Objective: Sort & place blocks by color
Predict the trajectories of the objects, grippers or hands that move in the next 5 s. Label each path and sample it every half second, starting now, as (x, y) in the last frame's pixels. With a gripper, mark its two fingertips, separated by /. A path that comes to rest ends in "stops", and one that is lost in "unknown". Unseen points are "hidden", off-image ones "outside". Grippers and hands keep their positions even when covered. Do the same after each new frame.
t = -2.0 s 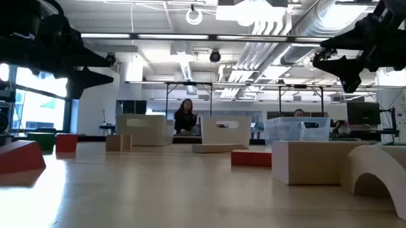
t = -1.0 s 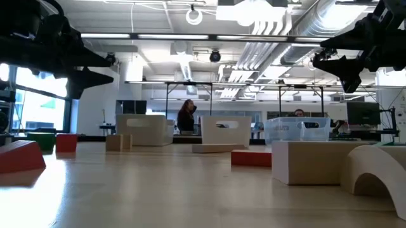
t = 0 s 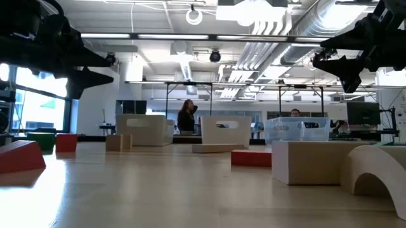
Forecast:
robot's right gripper: (320, 46)/(314, 64) (320, 46)/(314, 64) (320, 46)/(314, 64) (320, 46)/(314, 64) (320, 46)/(314, 64) (314, 43)/(311, 62) (321, 17)/(317, 36) (321, 4)/(318, 23) (312, 28)/(314, 41) (302, 57)/(303, 67) (297, 60)/(296, 68)

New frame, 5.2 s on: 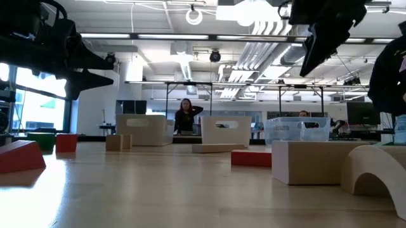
small red block: hidden hidden hidden hidden hidden hidden hidden (277, 104) (290, 104) (303, 104) (303, 116)
robot's right gripper: (307, 72)/(302, 77) (319, 104)/(304, 104) (330, 137)/(310, 134) (332, 155)/(312, 151) (330, 158)/(322, 156) (297, 144)/(295, 143) (268, 122)/(270, 120) (275, 100)/(278, 98) (288, 87)/(293, 85) (294, 105)/(300, 105) (296, 126)/(302, 127)

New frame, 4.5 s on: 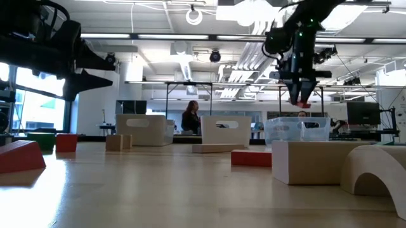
small red block: (303, 104) (303, 116) (303, 127) hidden hidden hidden hidden hidden hidden hidden hidden
notched natural wood block: (119, 142) (119, 142) (119, 142) (119, 142) (119, 142) (119, 142) (119, 142) (119, 142) (120, 140) (121, 137) (122, 134)
robot's left gripper: (114, 83)/(117, 70) (113, 83)/(117, 70) (114, 81)/(117, 65) (116, 63)/(117, 47) (115, 63)/(120, 49) (121, 67)/(132, 55) (113, 98)/(129, 92) (111, 120)/(129, 117) (109, 138)/(128, 138) (112, 148)/(124, 148) (128, 138)/(129, 138)
robot's right gripper: (294, 105)/(300, 105) (296, 126)/(302, 127) (293, 128)/(300, 129) (284, 121)/(295, 122) (281, 111)/(292, 112) (269, 95)/(279, 97) (267, 91)/(276, 94) (267, 91)/(275, 93) (267, 91)/(275, 93) (267, 91)/(274, 93) (262, 89)/(270, 92)

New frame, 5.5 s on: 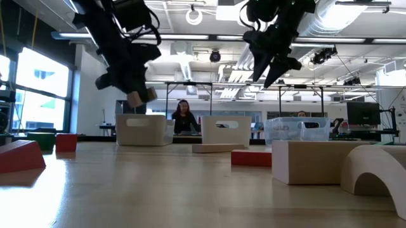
notched natural wood block: (141, 97) (146, 90) (145, 104) (146, 112) hidden hidden hidden hidden hidden hidden hidden
robot's left gripper: (145, 101)/(147, 100) (148, 91)/(149, 91) (147, 108)/(148, 108) (144, 116)/(147, 116) (145, 116)/(149, 116) (149, 107)/(154, 107) (161, 85)/(166, 82) (167, 77)/(171, 73) (167, 77)/(171, 73) (167, 77)/(171, 73) (163, 81)/(167, 76)
robot's right gripper: (255, 82)/(265, 87) (254, 74)/(265, 82) (259, 63)/(271, 73) (307, 53)/(319, 66) (372, 26)/(386, 44) outside outside outside outside outside (403, 150)/outside

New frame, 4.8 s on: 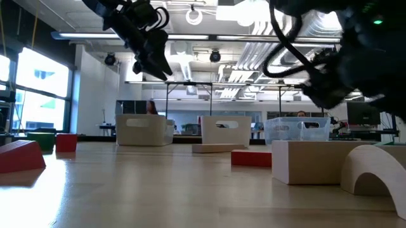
flat green block: hidden hidden (261, 99) (250, 100) (237, 100) (227, 103) (229, 116) (230, 122) hidden hidden hidden
robot's left gripper: (165, 79)/(169, 74) (162, 81)/(167, 77) (162, 82)/(166, 77) (156, 85)/(160, 79) (152, 85)/(156, 79) (149, 86)/(154, 78) (127, 92)/(133, 88) (103, 98)/(113, 95) (88, 96)/(100, 96) (80, 103)/(74, 103) (92, 105)/(74, 103)
robot's right gripper: outside (319, 115)/(325, 117) (258, 96)/(263, 98) (225, 92)/(229, 95) (220, 89)/(223, 91) (221, 101)/(224, 102) (222, 115)/(226, 116) (226, 118)/(230, 119) (225, 118)/(232, 120) (223, 115)/(229, 118) (226, 89)/(232, 93)

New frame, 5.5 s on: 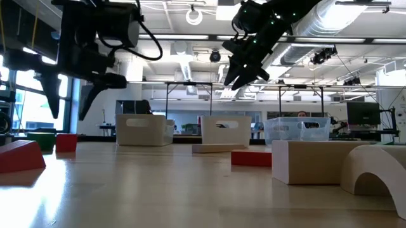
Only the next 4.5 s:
red rectangular block: (66, 143) (66, 143) (72, 143) (72, 142) (90, 132) (164, 86) (191, 54) (208, 30) (213, 24) (218, 29)
robot's left gripper: (83, 121)/(61, 120) (75, 132)/(52, 132) (85, 136)/(64, 138) (77, 147)/(62, 149) (94, 139)/(84, 139) (163, 94)/(160, 94) (193, 63)/(193, 60) (210, 42)/(211, 37) (217, 30)/(218, 25) (215, 35)/(218, 27)
robot's right gripper: (226, 85)/(232, 89) (226, 85)/(232, 89) (226, 85)/(232, 89) (225, 85)/(231, 89) (220, 59)/(225, 67) (220, 38)/(224, 48) (207, 11)/(209, 26) (208, 7)/(208, 23) (209, 12)/(210, 24) (211, 18)/(211, 25)

